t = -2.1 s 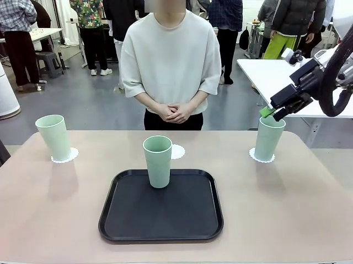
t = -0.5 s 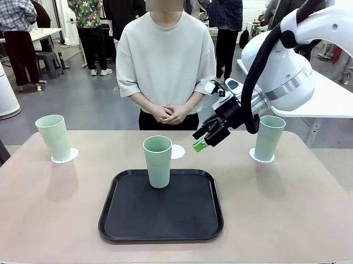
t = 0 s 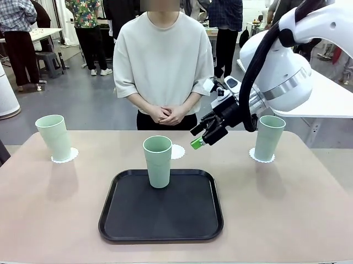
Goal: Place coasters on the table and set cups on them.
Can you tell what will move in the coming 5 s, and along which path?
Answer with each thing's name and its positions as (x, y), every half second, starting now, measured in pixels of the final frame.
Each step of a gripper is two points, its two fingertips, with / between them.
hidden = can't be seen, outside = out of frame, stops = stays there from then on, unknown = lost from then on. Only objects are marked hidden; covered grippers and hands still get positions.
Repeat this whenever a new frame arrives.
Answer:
robot's right gripper: (193, 134)/(194, 146) (189, 144)/(192, 165) (189, 152)/(188, 172) (178, 155)/(178, 174) (173, 155)/(174, 174) (173, 155)/(174, 174) (173, 155)/(174, 174) (170, 157)/(171, 175) (165, 156)/(166, 175) (159, 157)/(160, 174) (155, 160)/(156, 177)

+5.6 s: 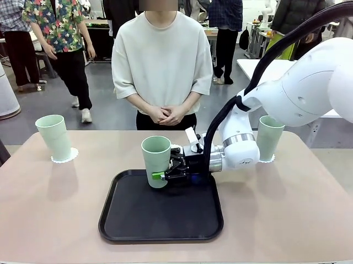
light green plastic cup: (157, 161) (159, 148) (161, 134) (164, 120) (167, 113) (165, 114) (166, 116) (168, 115) (176, 113) stops
robot's right gripper: (149, 167)/(150, 170) (155, 149)/(155, 162) (161, 122)/(160, 134) (161, 122)/(160, 134) (163, 114)/(163, 125) (159, 116)/(161, 126) (160, 117)/(163, 128) (160, 117)/(165, 128) (169, 114)/(174, 125) stops

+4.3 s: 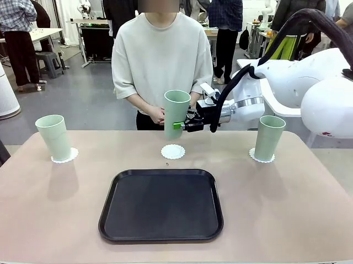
light green plastic cup: (176, 114) (175, 115) (174, 115) (171, 119) (170, 124) (170, 127) (171, 130) (171, 134) stops
robot's right gripper: (168, 115)/(173, 125) (167, 115)/(173, 126) (165, 115)/(171, 125) (163, 123)/(170, 132) (162, 127)/(170, 136) (163, 129)/(171, 138) (165, 131)/(173, 140) (164, 135)/(172, 144) (164, 135)/(172, 145) (165, 134)/(173, 143) (165, 137)/(174, 146)

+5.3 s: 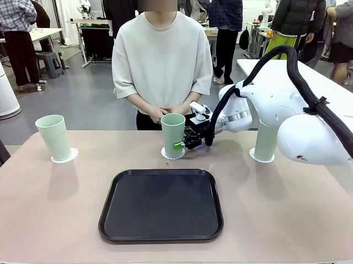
robot's right gripper: (166, 137)/(174, 146) (166, 135)/(176, 146) (166, 137)/(176, 147) (167, 135)/(178, 145) (170, 134)/(181, 145) (174, 131)/(184, 141) (178, 129)/(187, 139) (183, 127)/(191, 136) (202, 115)/(207, 126) (218, 109)/(216, 123) (228, 117)/(216, 130)

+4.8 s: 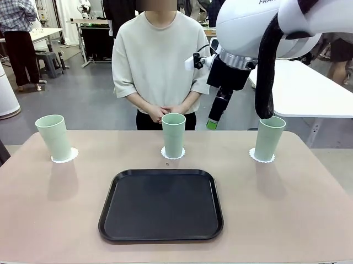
robot's right gripper: (221, 113)/(212, 128) (223, 115)/(213, 129) (223, 114)/(212, 128) (224, 114)/(213, 128) (268, 125)/(252, 124) (284, 127)/(278, 119) (286, 128)/(281, 120) (306, 129)/(307, 109) (346, 132)/(352, 105) (349, 127)/outside (350, 127)/outside

